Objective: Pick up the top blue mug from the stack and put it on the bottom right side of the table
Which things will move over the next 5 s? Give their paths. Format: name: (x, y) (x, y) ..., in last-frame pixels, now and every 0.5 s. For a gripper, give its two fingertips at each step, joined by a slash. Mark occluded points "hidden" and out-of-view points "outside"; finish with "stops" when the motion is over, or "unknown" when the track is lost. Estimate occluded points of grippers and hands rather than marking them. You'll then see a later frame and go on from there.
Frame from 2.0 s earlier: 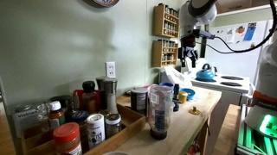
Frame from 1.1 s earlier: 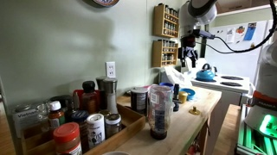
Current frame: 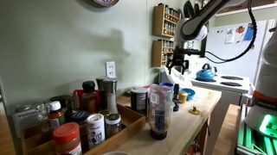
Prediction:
gripper: (182, 75)/(170, 75) (185, 76)/(173, 76) (183, 73)/(173, 75) (181, 75)/(171, 76) (171, 75)/(162, 74) (174, 76)/(168, 78) (173, 76)/(167, 78) (177, 79)/(171, 82) (175, 82)/(170, 84) (172, 83)/(169, 84) (170, 84)/(169, 85)

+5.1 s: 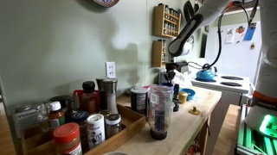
blue mug: (167, 87) (168, 84) (169, 82) (169, 79) (168, 76) (166, 77) (167, 85) (163, 86) (172, 84) (181, 81) (189, 79)
muted blue mug: (167, 92) (167, 89) (168, 87) (169, 84) (168, 81) (165, 82) (167, 90) (163, 92) stops
gripper: (170, 84)/(169, 85) (169, 84)/(169, 84) (169, 80)/(169, 80) (174, 76)/(173, 76) (174, 75)/(174, 75) (170, 76)/(170, 76) (171, 84)/(171, 84) (167, 84)/(167, 84) (174, 77)/(174, 77) (190, 78)/(189, 78) (193, 79)/(193, 79)

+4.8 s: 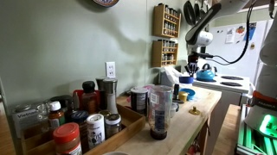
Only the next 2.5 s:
blue mug: (186, 80) (194, 79) (200, 81) (203, 85) (203, 88) (203, 89)
gripper: (192, 78)/(192, 78) (200, 78)/(199, 78) (208, 79)/(207, 79) (210, 85)/(210, 85) (210, 87)/(210, 87) (213, 86)/(207, 85)

